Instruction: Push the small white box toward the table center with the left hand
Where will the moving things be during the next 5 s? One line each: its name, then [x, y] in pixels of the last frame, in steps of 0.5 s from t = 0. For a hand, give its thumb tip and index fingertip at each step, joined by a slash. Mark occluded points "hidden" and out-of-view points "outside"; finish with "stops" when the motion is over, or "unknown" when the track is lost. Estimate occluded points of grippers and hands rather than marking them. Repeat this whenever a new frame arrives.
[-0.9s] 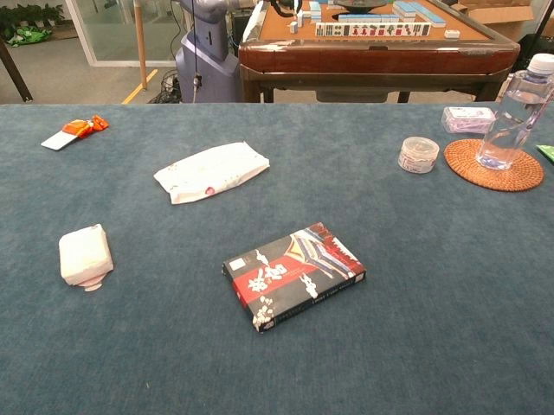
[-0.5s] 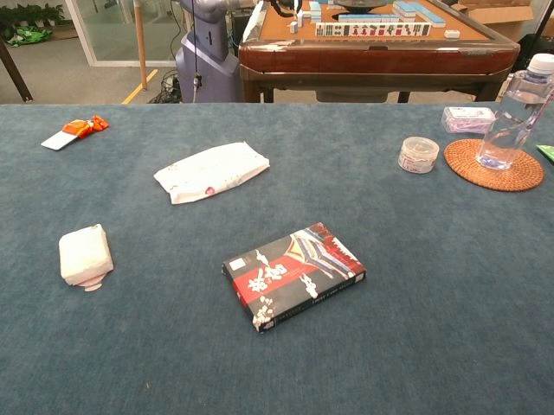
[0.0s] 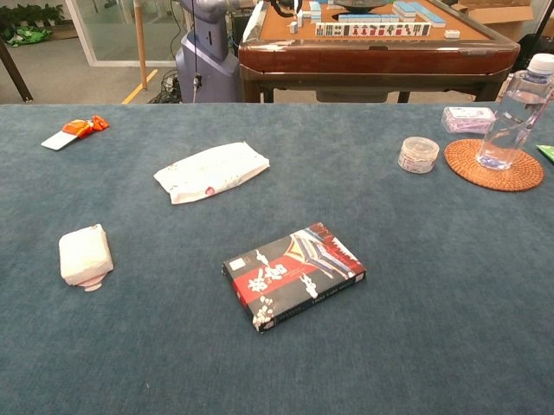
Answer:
small white tissue pack: [86, 256] [86, 256] [86, 256] [86, 256] [86, 256] [92, 256] [105, 255] [123, 255] [138, 256] [144, 257] [144, 257]
white five-fingered robot hand: outside [0, 252]/[46, 153] [18, 256]/[66, 160] [30, 257]/[78, 164] [54, 250]/[99, 163] [71, 250]/[117, 165] [91, 245]/[137, 163] [112, 240]/[159, 158] [133, 234]/[180, 149] [115, 243]/[168, 153] [98, 263]/[158, 172]

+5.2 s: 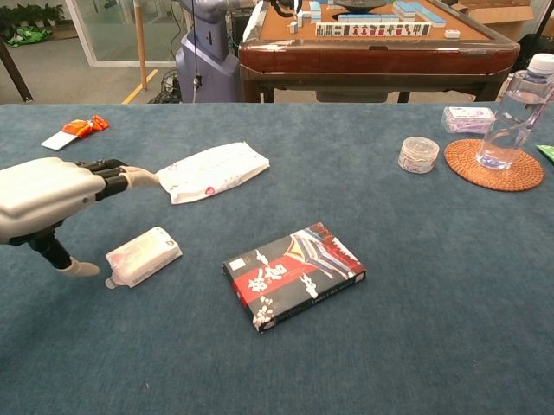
small white tissue pack: [144, 257] [146, 256] [160, 250] [174, 247] [187, 238] [201, 235] [223, 226] [241, 218] [248, 215] stops
white five-fingered robot hand: [99, 271]/[159, 181] [116, 265]/[171, 178] [132, 257]/[186, 173] [149, 255]/[203, 172] [162, 245]/[213, 163] [178, 243]/[229, 164] [203, 232]/[249, 152] [221, 219]/[262, 143] [211, 218]/[255, 139] [124, 217]/[173, 131] [22, 203]/[71, 107]

